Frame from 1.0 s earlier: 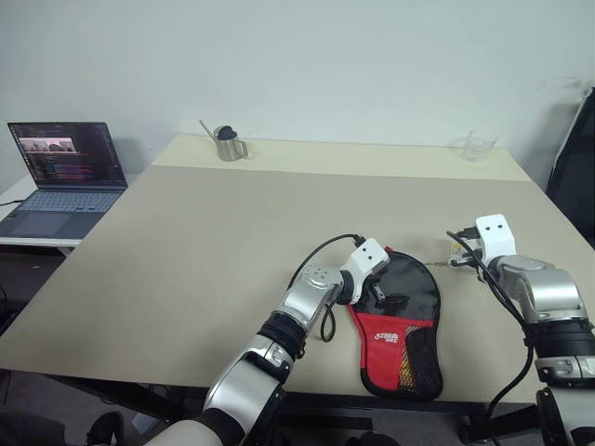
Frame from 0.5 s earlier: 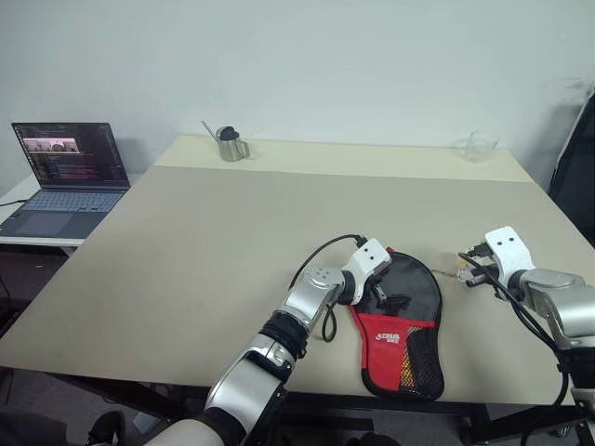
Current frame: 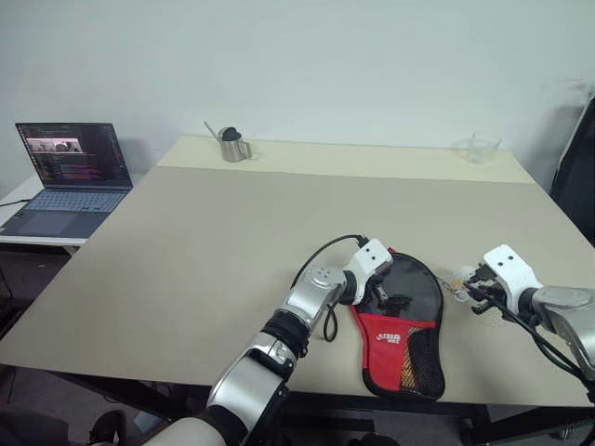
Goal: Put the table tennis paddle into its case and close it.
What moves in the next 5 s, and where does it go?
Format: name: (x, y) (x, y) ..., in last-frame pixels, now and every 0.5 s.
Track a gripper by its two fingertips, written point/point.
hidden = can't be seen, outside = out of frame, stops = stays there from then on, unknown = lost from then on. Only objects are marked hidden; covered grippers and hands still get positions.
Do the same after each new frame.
white plush zipper charm: (464, 282) (463, 296) (467, 308) (470, 334) (469, 361) (468, 389) (465, 409) (456, 427) (442, 431) (419, 429) (405, 417)
left gripper: (412, 298)/(408, 304) (413, 299)/(409, 305) (414, 300)/(410, 306) (416, 304)/(413, 309) (417, 306)/(414, 311) (419, 309)/(416, 314) (420, 309)/(416, 315) (419, 309)/(416, 315) (419, 309)/(416, 315) (419, 309)/(416, 315) (405, 298)/(405, 302)
right gripper: (466, 290)/(464, 295) (469, 307)/(467, 311) (470, 321)/(468, 325) (475, 348)/(473, 353) (477, 376)/(475, 381) (477, 403)/(474, 411) (473, 424)/(470, 430) (465, 436)/(463, 442) (455, 433)/(454, 444) (443, 418)/(446, 444) (471, 316)/(463, 356)

